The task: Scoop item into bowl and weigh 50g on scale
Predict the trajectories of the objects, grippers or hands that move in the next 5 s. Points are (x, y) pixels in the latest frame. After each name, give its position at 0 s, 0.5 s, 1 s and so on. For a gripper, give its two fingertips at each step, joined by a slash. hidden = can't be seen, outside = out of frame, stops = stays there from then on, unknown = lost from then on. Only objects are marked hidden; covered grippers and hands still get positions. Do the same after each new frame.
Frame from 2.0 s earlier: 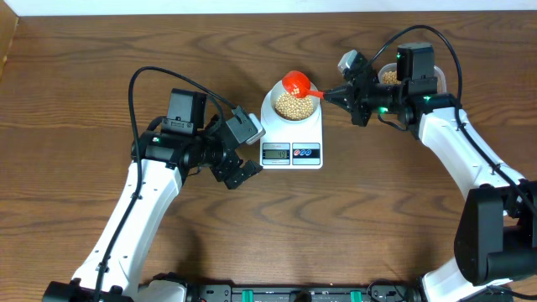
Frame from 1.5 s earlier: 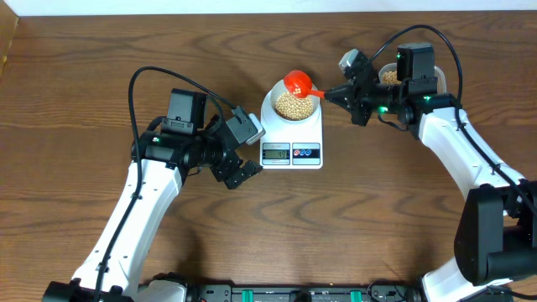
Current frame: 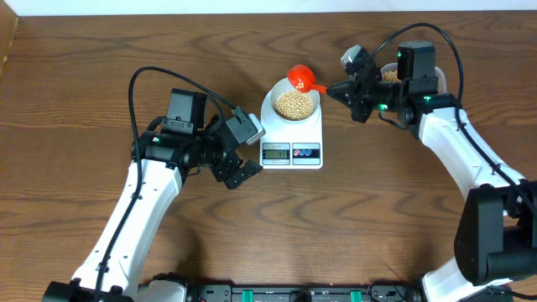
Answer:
red measuring scoop: (308, 81) (307, 80) (307, 80) (307, 80) (307, 80) (307, 80) (307, 80) (306, 80) (306, 77) stops

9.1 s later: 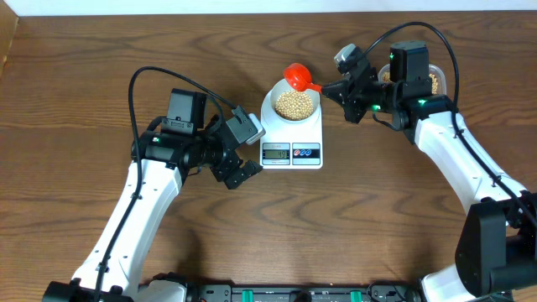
red measuring scoop: (305, 81) (310, 78) (314, 77) (317, 76) (311, 78) (310, 79) (324, 63) (346, 40) (416, 35) (417, 90) (399, 124)
robot's right gripper: (324, 90)/(324, 90) (326, 90)/(326, 90) (338, 85)/(338, 85) (338, 85)/(338, 85) (334, 86)/(334, 86) (326, 90)/(326, 90) (333, 67)/(333, 67) (363, 56)/(363, 56) (428, 50)/(428, 50) (428, 115)/(428, 115) (414, 135)/(414, 135)

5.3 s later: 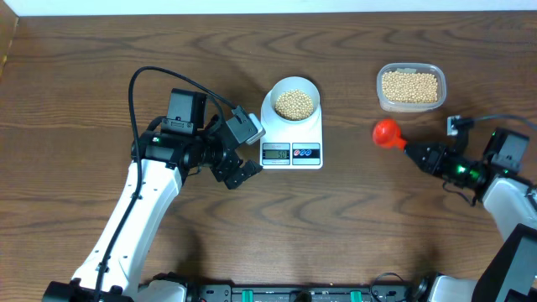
red measuring scoop: (394, 138) (392, 151) (392, 155) stops
robot's right gripper: (406, 147)/(407, 148) (402, 153)/(417, 163) (417, 133)/(445, 146) (445, 91)/(483, 94) (455, 80)/(494, 82) (442, 84)/(483, 86) (426, 93)/(470, 93) (423, 87)/(468, 88) (422, 90)/(466, 92) stops

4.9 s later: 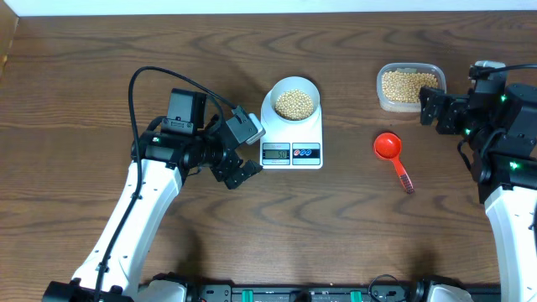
robot's right gripper: (422, 91)/(466, 93) (422, 92)/(465, 94) (397, 109)/(440, 103) (397, 137)/(443, 130) (395, 160)/(441, 153) (399, 160)/(447, 154) (396, 168)/(443, 162) stops

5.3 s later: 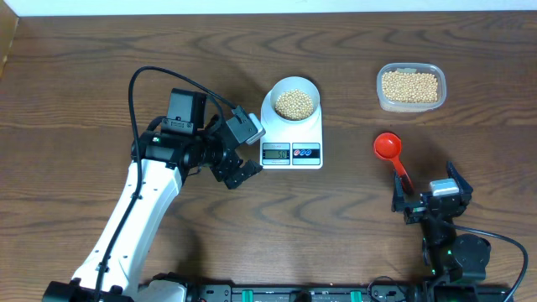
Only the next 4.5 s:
robot's right gripper: (396, 172)/(444, 164) (398, 171)/(447, 164) (406, 168)/(455, 167) (406, 168)/(455, 167) (401, 169)/(450, 166) stops

